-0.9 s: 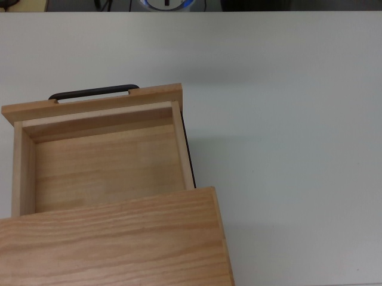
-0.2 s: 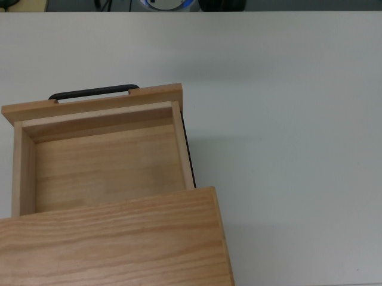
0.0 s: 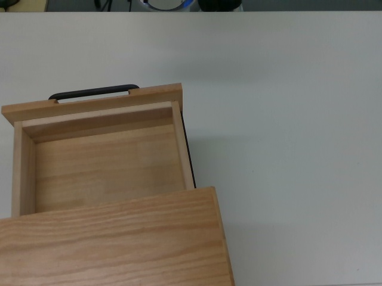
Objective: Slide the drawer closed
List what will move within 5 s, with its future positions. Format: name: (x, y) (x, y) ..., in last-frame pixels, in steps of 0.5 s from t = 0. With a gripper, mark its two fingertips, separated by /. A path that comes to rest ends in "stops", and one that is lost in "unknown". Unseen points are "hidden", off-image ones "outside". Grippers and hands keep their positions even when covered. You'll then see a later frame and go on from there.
wooden drawer with black handle: (100, 156) (100, 156) (100, 156) (100, 156) (100, 156) (102, 176) (106, 217) (109, 248) (110, 259) stops
gripper: outside/(148, 0) outside (141, 10)/(141, 10) (135, 50)/(136, 50) (129, 79)/(130, 79) (131, 114)/(131, 114) (139, 157)/(140, 157) (151, 191)/(151, 191) (153, 205)/(153, 205) (152, 182)/(152, 182) (154, 83)/(155, 83)

